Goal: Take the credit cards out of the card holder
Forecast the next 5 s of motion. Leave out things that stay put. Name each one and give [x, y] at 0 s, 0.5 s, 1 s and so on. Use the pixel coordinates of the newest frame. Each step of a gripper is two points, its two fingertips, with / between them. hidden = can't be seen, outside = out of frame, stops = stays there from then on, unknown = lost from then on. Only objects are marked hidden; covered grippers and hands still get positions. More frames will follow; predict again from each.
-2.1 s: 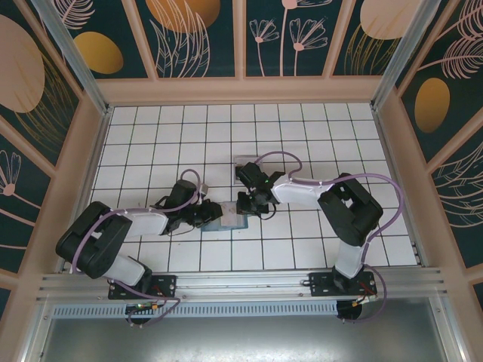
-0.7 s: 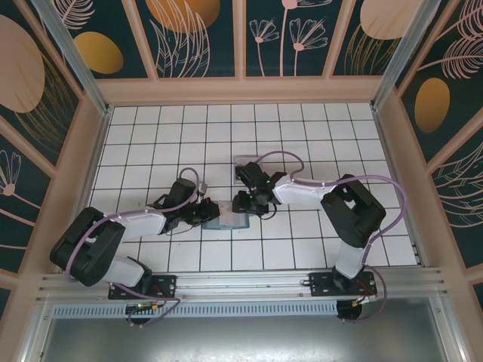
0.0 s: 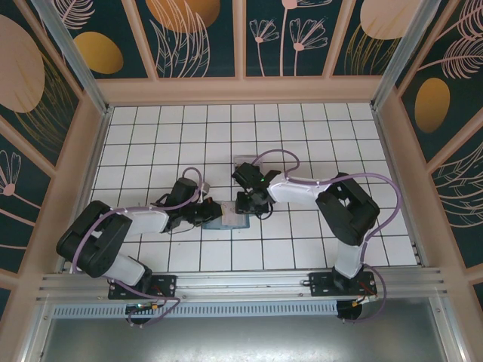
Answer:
pale pink credit card: [232, 213] [226, 213] [218, 196] [225, 177] [232, 168] [240, 160] [244, 157] [246, 160] stops
robot's left gripper: [225, 214]/[225, 214] [219, 211]/[220, 210] [218, 192]/[218, 192] [229, 165]/[229, 165] [238, 154]/[238, 154] [246, 150]/[246, 150] [249, 155]/[249, 156] [250, 159]/[250, 160] [250, 155]/[250, 160] [249, 150]/[250, 156] [247, 136]/[251, 141]
robot's right gripper: [239, 204]/[247, 205] [240, 204]/[247, 205] [241, 202]/[249, 203] [261, 182]/[269, 184] [272, 184]/[280, 185] [274, 185]/[282, 187] [276, 185]/[284, 187] [276, 185]/[284, 187] [276, 185]/[284, 187] [273, 185]/[281, 187] [263, 195]/[271, 197]

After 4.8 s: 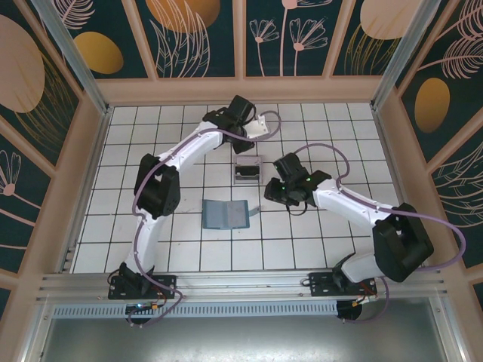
robot's left gripper: [250, 139]/[253, 145] [241, 136]/[246, 140] [238, 143]/[244, 145] [234, 170]/[240, 169] [236, 213]/[242, 212] [240, 218]/[246, 217] [237, 218]/[244, 217] [233, 216]/[239, 217] [224, 215]/[233, 217] [214, 212]/[223, 215] [206, 213]/[216, 216]
robot's right gripper: [268, 187]/[276, 189] [259, 201]/[266, 202] [259, 202]/[261, 202] [257, 208]/[257, 208] stops

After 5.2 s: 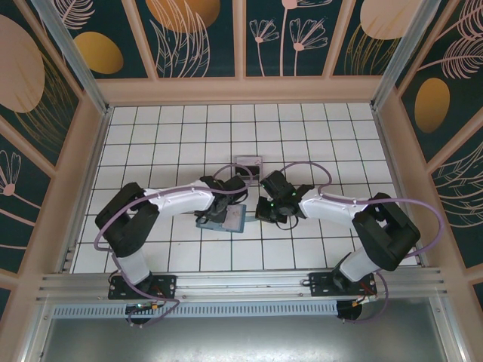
robot's left gripper: [205, 213]/[215, 216] [214, 206]/[224, 207] [233, 203]/[240, 202] [230, 215]/[237, 214] [230, 217]/[235, 215] [229, 217]/[235, 215] [229, 217]/[234, 215] [230, 217]/[234, 216] [231, 217]/[233, 216] [230, 216]/[231, 215] [226, 215]/[227, 215]
robot's right gripper: [257, 210]/[257, 210] [257, 207]/[257, 207] [260, 204]/[261, 204] [255, 193]/[263, 194] [249, 202]/[255, 202] [242, 203]/[247, 204] stops

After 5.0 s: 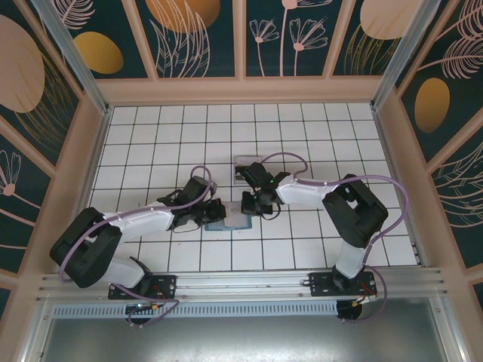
pale pink credit card: [233, 213] [227, 211] [222, 206] [220, 198] [224, 189] hidden [244, 162] stops
robot's left gripper: [226, 215]/[227, 215] [223, 211]/[223, 211] [222, 208]/[222, 208] [221, 201]/[222, 201] [225, 189]/[226, 189] [237, 172]/[237, 173] [247, 158]/[247, 158] [249, 156]/[249, 157] [249, 162]/[249, 162] [249, 159]/[250, 163] [250, 154]/[251, 159]
robot's right gripper: [244, 206]/[245, 206] [244, 206]/[245, 206] [245, 206]/[245, 206] [246, 203]/[251, 203] [252, 188]/[258, 189] [268, 183]/[274, 184] [272, 187]/[278, 188] stops

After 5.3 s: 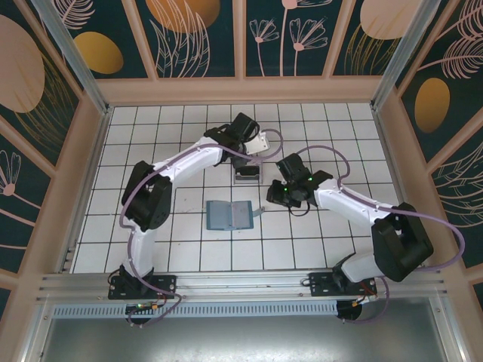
blue card holder: [229, 215] [229, 215] [229, 215] [227, 215] [225, 216] [224, 216] [224, 216] [224, 216] [221, 215] [217, 214] [216, 214]
pale pink credit card: [241, 215] [241, 215] [239, 215] [238, 216] [236, 217] [235, 217] [235, 217] [235, 217] [231, 217] [228, 216] [227, 216]
robot's left gripper: [246, 151]/[248, 156] [241, 150]/[246, 153] [243, 164]/[248, 167] [242, 178]/[247, 179] [249, 201]/[255, 201] [245, 216]/[250, 216] [244, 219]/[249, 219] [238, 217]/[243, 217] [231, 215]/[237, 216] [228, 215]/[235, 217] [221, 210]/[230, 213]
robot's right gripper: [270, 190]/[275, 192] [264, 198]/[269, 199] [260, 204]/[261, 204] [256, 208]/[259, 209] [256, 204]/[261, 205] stops

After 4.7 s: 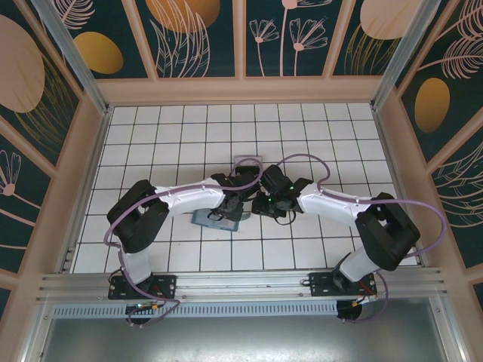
robot's left gripper: [225, 213]/[234, 215] [219, 210]/[229, 213] [212, 208]/[222, 212] [198, 210]/[209, 213] [199, 214]/[209, 217] [210, 199]/[219, 200] [225, 208]/[230, 207] [223, 215]/[226, 214] stops
robot's right gripper: [254, 203]/[260, 204] [255, 204]/[261, 205] [248, 203]/[255, 204] [246, 208]/[252, 209] [249, 204]/[250, 204] [251, 197]/[257, 198] [240, 192]/[246, 193] [235, 199]/[241, 200] [236, 203]/[239, 204] stops

